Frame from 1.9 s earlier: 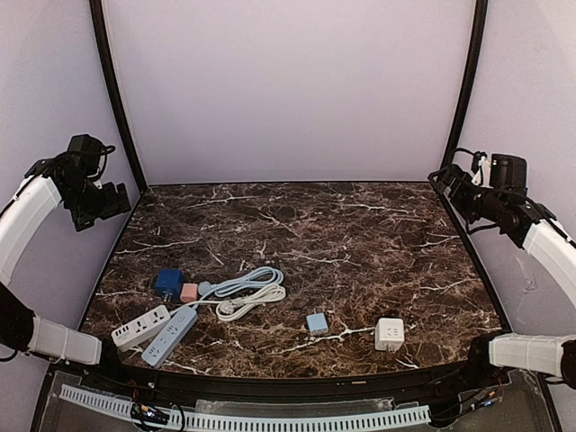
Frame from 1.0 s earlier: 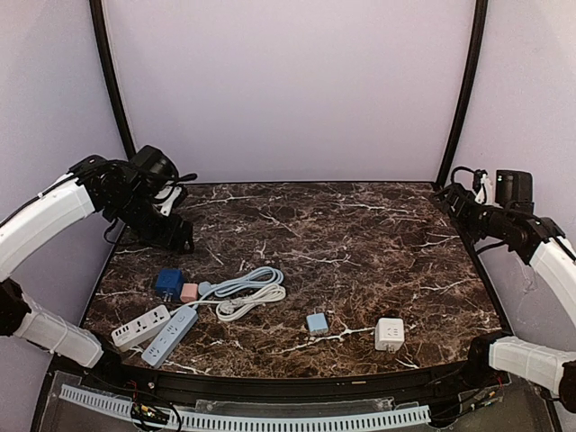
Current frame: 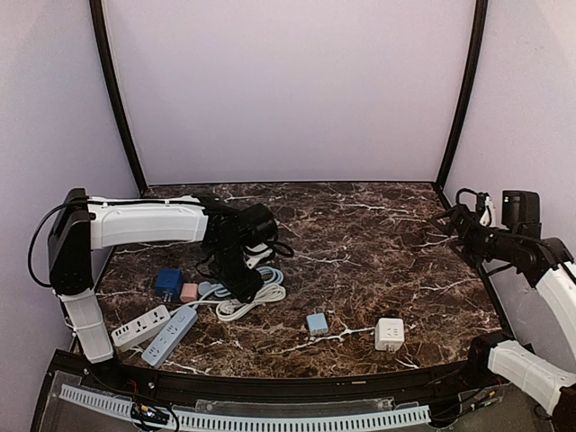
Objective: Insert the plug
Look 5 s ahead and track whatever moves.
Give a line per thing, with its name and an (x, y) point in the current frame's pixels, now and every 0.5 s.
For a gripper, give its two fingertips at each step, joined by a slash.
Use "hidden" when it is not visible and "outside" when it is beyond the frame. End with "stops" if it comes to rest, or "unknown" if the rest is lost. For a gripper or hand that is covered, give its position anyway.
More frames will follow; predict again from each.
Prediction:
light blue power strip: (170, 337) (170, 337) (170, 337) (181, 338) (203, 338) (222, 334) (234, 331) (234, 331) (234, 331) (235, 331) (256, 323)
white power strip: (141, 328) (141, 328) (141, 328) (158, 317) (180, 308) (203, 301) (217, 297) stops
coiled white cord: (251, 302) (252, 302) (252, 302) (270, 292) (292, 281) (311, 270) (323, 264) stops
coiled light blue cord: (245, 282) (245, 282) (245, 282) (250, 279) (263, 272) (276, 265) (284, 261) (284, 261) (284, 261) (284, 261) (302, 253)
robot's left gripper: (233, 286)/(250, 301) (240, 296)/(251, 308) (249, 302)/(253, 306) (265, 295)/(269, 298) (290, 281)/(294, 283) (313, 271)/(317, 272) (316, 262)/(327, 265) (292, 233)/(319, 241) (252, 256)/(272, 267) (270, 266)/(284, 274) (295, 262)/(297, 263)
robot's right gripper: (433, 219)/(450, 244) (434, 223)/(453, 247) (434, 225)/(454, 249) (434, 228)/(455, 251) (436, 229)/(458, 251) (440, 234)/(463, 255) (442, 236)/(464, 259) (443, 231)/(465, 253) (436, 228)/(458, 247) (435, 231)/(456, 250) (437, 238)/(459, 258)

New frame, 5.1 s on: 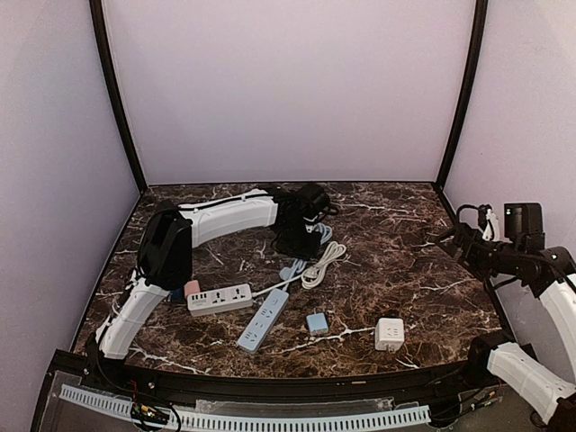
light blue power strip: (263, 320) (289, 316) stops
white power strip: (220, 300) (231, 299) stops
coiled light blue cord: (308, 250) (323, 249) stops
robot's left gripper: (306, 259)/(308, 259) (315, 254)/(330, 253) (285, 241)/(319, 246) (232, 227)/(270, 237) (193, 247)/(231, 257) (187, 248)/(225, 257) (190, 252)/(228, 259) (193, 251)/(229, 259) (190, 254)/(224, 260) (187, 251)/(220, 255) (186, 252)/(218, 255)
robot's right gripper: (436, 240)/(458, 259) (436, 242)/(460, 261) (438, 245)/(463, 263) (437, 236)/(460, 257) (405, 233)/(432, 255) (355, 276)/(391, 278) (321, 341)/(358, 324) (294, 348)/(333, 335) (305, 339)/(340, 329) (311, 335)/(338, 326) (306, 332)/(328, 324)

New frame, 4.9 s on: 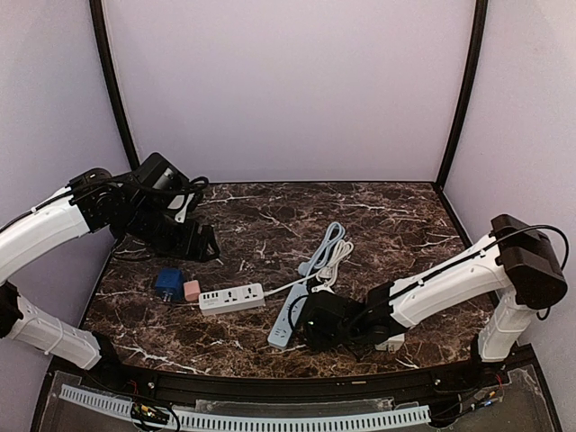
light blue plug adapter: hidden hidden hidden (325, 296) (323, 279) (312, 283) (303, 282) (297, 280) (291, 281) stops
robot's left gripper: (186, 252)/(218, 255) (186, 255)/(217, 258) (183, 251)/(219, 255) (194, 248)/(228, 250) (229, 259)/(249, 248) (252, 268)/(268, 256) (270, 282)/(286, 273) (281, 277)/(294, 268) (288, 279)/(297, 273) (291, 285)/(299, 279) (294, 285)/(303, 279)
robot's right gripper: (306, 332)/(329, 324) (309, 329)/(322, 324) (314, 330)/(327, 324) (320, 303)/(333, 295) (317, 282)/(327, 269) (309, 297)/(315, 281) (301, 295)/(308, 279) (295, 290)/(301, 273) (288, 290)/(295, 273) stops

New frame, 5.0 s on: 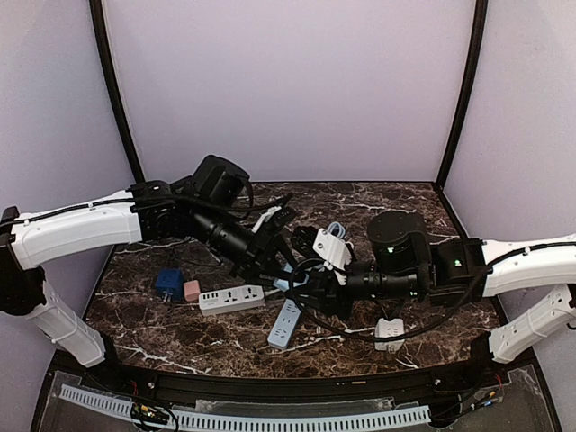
light blue plug adapter: (289, 278) (289, 277) (289, 276) (272, 270) (256, 263) (261, 285) (274, 301) (281, 301) stops
robot's left gripper: (294, 285)/(303, 279) (291, 284)/(301, 278) (293, 283)/(298, 280) (288, 286)/(294, 283) (255, 265)/(261, 264) (259, 290)/(268, 291) (273, 302)/(281, 304) (279, 302)/(287, 305) stops
robot's right gripper: (287, 292)/(294, 275) (287, 289)/(294, 272) (288, 289)/(295, 272) (296, 296)/(319, 256) (327, 297)/(349, 256) (347, 286)/(381, 264) (351, 294)/(390, 279) (359, 290)/(399, 282) (361, 289)/(401, 283) (365, 288)/(404, 282) (366, 288)/(406, 282)

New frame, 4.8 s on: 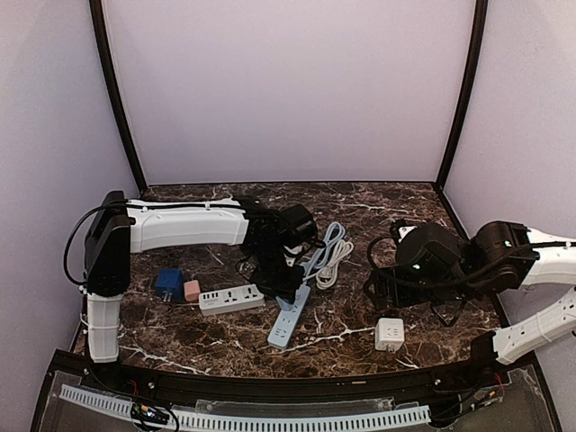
robot's left gripper: (283, 300)/(291, 302) (282, 301)/(290, 303) (284, 303)/(292, 304) (283, 302)/(292, 304) (285, 304)/(293, 307) (285, 304)/(293, 306) (285, 305)/(294, 308) (286, 306)/(294, 309) (283, 305)/(300, 312) (271, 295)/(307, 308) (261, 271)/(299, 283)
robot's right gripper: (365, 287)/(405, 281) (370, 289)/(409, 283) (373, 288)/(412, 283) (378, 286)/(416, 283) (389, 282)/(424, 283) (390, 281)/(425, 283) (387, 283)/(423, 285) (384, 286)/(421, 287) (381, 286)/(418, 287) (381, 283)/(418, 285) (378, 306)/(417, 309)

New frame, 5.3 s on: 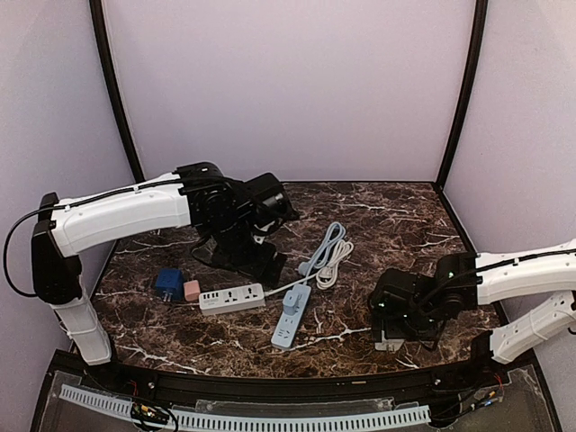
white cube adapter: (390, 334) (390, 334) (390, 334) (388, 327) (381, 303) (361, 279) (337, 272) (317, 267) (308, 263) (303, 264) (301, 268)
robot's left gripper: (238, 270)/(277, 284) (216, 269)/(255, 281) (214, 269)/(253, 281) (216, 269)/(255, 279) (212, 258)/(252, 266) (205, 242)/(243, 240) (224, 238)/(256, 231) (264, 251)/(291, 240) (288, 262)/(311, 248) (295, 271)/(316, 258) (295, 276)/(316, 265)
robot's right gripper: (373, 332)/(412, 333) (369, 333)/(405, 335) (374, 338)/(405, 339) (380, 337)/(402, 337) (370, 308)/(391, 306) (352, 278)/(372, 273) (331, 272)/(349, 259) (311, 288)/(326, 268) (303, 282)/(318, 259) (302, 284)/(316, 259) (298, 286)/(312, 261)

